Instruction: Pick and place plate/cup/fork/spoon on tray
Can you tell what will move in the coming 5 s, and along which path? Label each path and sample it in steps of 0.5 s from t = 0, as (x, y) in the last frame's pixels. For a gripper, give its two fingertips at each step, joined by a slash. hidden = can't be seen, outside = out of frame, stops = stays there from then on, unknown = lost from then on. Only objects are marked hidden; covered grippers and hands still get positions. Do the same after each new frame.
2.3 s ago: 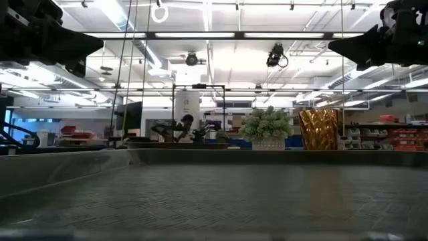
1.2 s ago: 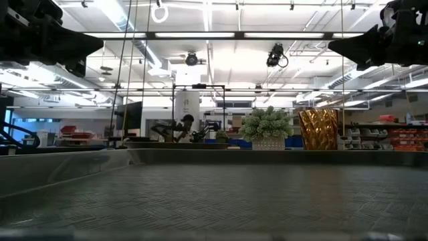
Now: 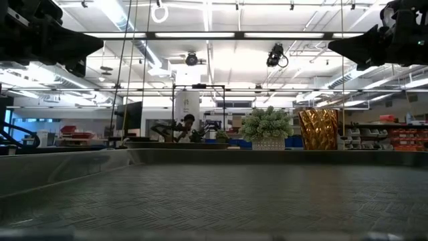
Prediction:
amber faceted cup: (319, 132) (319, 132) (319, 132) (319, 132) (319, 132) (319, 132) (316, 132) (315, 132) (311, 132) (305, 131) (300, 131)
robot's left gripper: (104, 45)/(102, 44) (100, 6)/(99, 4) (114, 29)/(114, 27) (138, 46)/(139, 45) (168, 52)/(169, 51) (191, 56)/(191, 56) (196, 42)/(196, 42) (232, 75)/(232, 74) (261, 80)/(262, 78) (272, 91)/(272, 90) (279, 90)/(278, 90)
robot's right gripper: (329, 49)/(329, 49) (329, 49)/(329, 49) (328, 53)/(328, 53) (324, 70)/(324, 70) (337, 101)/(337, 101) (332, 112)/(333, 112) (338, 118)/(338, 118) (337, 124)/(337, 125) (330, 129)/(330, 129) (322, 132)/(322, 132) (318, 130)/(318, 130)

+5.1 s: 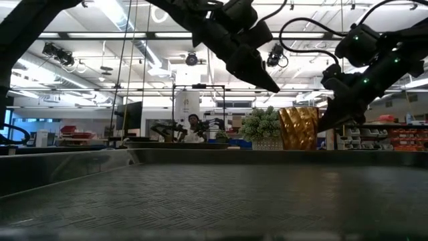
amber faceted cup: (299, 131) (297, 131) (296, 131) (294, 131) (292, 131) (304, 114) (317, 97) (372, 79) (368, 119) (374, 120) (386, 121)
robot's left gripper: (280, 90)/(278, 90) (288, 89)/(287, 90) (287, 100)/(285, 102) (286, 106)/(283, 109) (285, 110)/(284, 111) (280, 98)/(279, 98) (303, 68)/(303, 68) (362, 42)/(363, 41) (362, 82)/(362, 81) (365, 87)/(365, 87) (365, 86)/(366, 86)
robot's right gripper: (317, 130)/(317, 130) (317, 129)/(317, 129) (316, 128)/(317, 128) (315, 126)/(315, 126) (315, 126)/(315, 126) (315, 121)/(315, 121) (325, 120)/(326, 120) (324, 116)/(325, 116) (320, 114)/(320, 114) stops

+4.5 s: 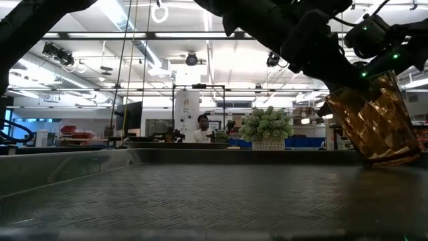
amber faceted cup: (374, 120) (386, 121) (397, 121) (404, 122) stops
robot's left gripper: (365, 87)/(365, 87) (365, 86)/(366, 86) (374, 76)/(376, 77) (374, 73)/(376, 76) (358, 67)/(360, 71) (307, 91)/(307, 93) (252, 93)/(252, 94) (208, 90)/(209, 90) (182, 90)/(182, 90) (163, 105)/(164, 105) (148, 118)/(153, 115)
robot's right gripper: (320, 114)/(320, 114) (320, 114)/(320, 114) (320, 114)/(320, 114) (319, 114)/(319, 114) (319, 114)/(319, 114) (319, 114)/(319, 114) (316, 111)/(317, 111) (311, 105)/(311, 105) (306, 101)/(306, 101) (301, 93)/(301, 93) (298, 97)/(298, 97)

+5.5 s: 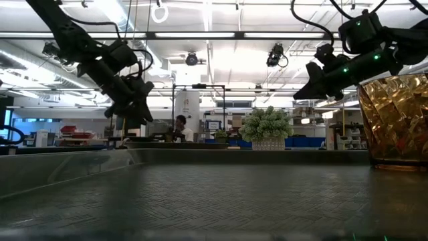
dark round plate: (177, 147) (177, 147) (177, 147) (177, 147) (176, 147) (174, 147) (174, 144) (178, 138) (191, 129) (198, 124) (206, 125)
robot's left gripper: (146, 124)/(152, 121) (143, 126)/(149, 122) (141, 141)/(147, 138) (140, 149)/(146, 146) (140, 151)/(146, 148) (140, 151)/(143, 150) (143, 149)/(143, 149) (152, 140)/(153, 139) (169, 130)/(169, 130) (176, 128)/(176, 127) (179, 127)/(179, 127)

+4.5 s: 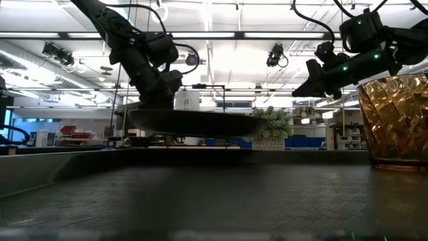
dark round plate: (198, 124) (206, 125) (219, 121) (255, 138) (298, 149) (321, 154) (332, 155) (349, 152) (362, 150) (364, 152) (366, 155)
robot's left gripper: (176, 128)/(176, 127) (179, 127)/(179, 127) (182, 125)/(183, 124) (203, 126)/(204, 126) (234, 137)/(234, 137) (246, 141)/(246, 140) (254, 136)/(255, 136) (254, 142)/(255, 142) (268, 149)/(269, 148) (272, 150)/(274, 148) (268, 143)/(278, 137)

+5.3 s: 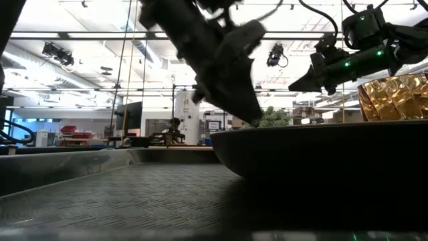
robot's left gripper: (253, 120)/(260, 116) (195, 109)/(198, 110) (158, 104)/(162, 104) (130, 113)/(137, 111) (129, 108)/(133, 107) (82, 121)/(86, 121) (103, 137)/(117, 136) (108, 154)/(120, 154) (104, 162)/(115, 162) (111, 162)/(111, 162) (140, 126)/(141, 126)
robot's right gripper: (289, 88)/(289, 88) (290, 89)/(290, 89) (289, 89)/(290, 89) (289, 86)/(289, 86) (287, 83)/(287, 83) (285, 80)/(285, 80) (284, 77)/(284, 77) (283, 79)/(283, 79) stops

